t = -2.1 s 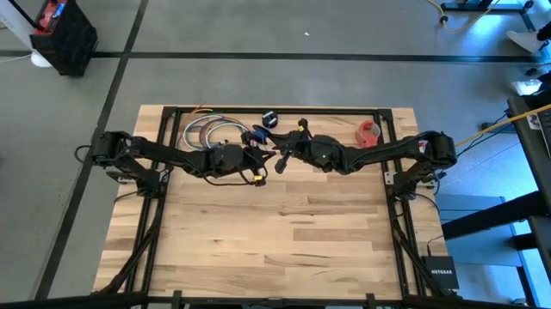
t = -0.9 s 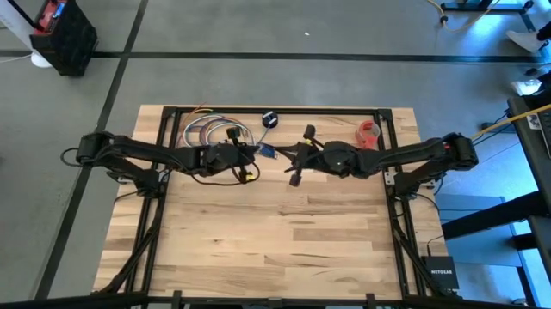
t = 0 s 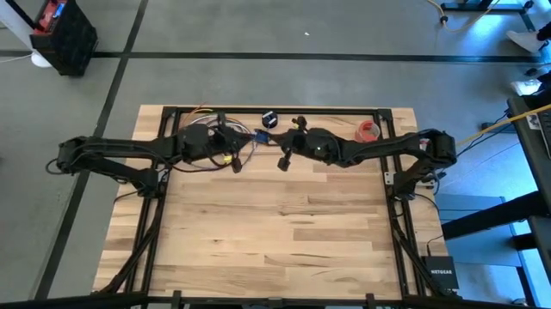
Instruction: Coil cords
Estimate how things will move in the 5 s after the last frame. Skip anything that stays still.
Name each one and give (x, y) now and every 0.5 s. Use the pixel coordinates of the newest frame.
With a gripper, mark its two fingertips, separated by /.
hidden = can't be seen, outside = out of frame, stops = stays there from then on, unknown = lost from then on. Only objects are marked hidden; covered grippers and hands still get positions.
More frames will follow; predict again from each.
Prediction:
round black and blue cord winder: (262, 136) (268, 137) (266, 137) (266, 135) (265, 133) (267, 138) (274, 148) (284, 150) stops
robot's left gripper: (256, 136)/(256, 136) (276, 145)/(276, 145) (274, 143)/(275, 144) (275, 149)/(276, 158) (276, 153)/(277, 161) (249, 156)/(250, 164) (243, 156)/(245, 164) stops
robot's right gripper: (270, 137)/(270, 137) (271, 133)/(271, 132) (271, 132)/(271, 132) (270, 132)/(270, 132) (269, 132)/(269, 132) (270, 133)/(270, 133) (284, 145)/(284, 145) (297, 147)/(297, 147) (293, 147)/(293, 145) (297, 160)/(297, 154) (299, 170)/(300, 164)

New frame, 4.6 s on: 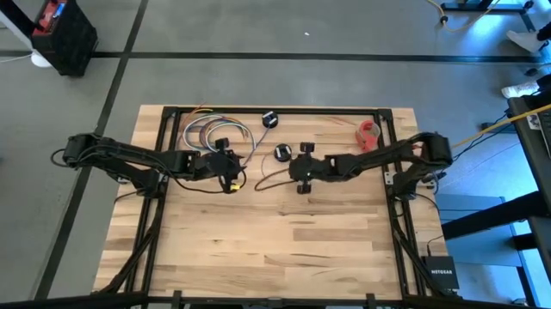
robot's left gripper: (245, 158)/(246, 165) (241, 159)/(241, 163) (225, 161)/(225, 161) (215, 156)/(215, 156) (209, 147)/(209, 147) stops
robot's right gripper: (293, 166)/(293, 159) (302, 169)/(303, 162) (325, 169)/(326, 163) (335, 166)/(335, 165) (342, 156)/(342, 155) stops

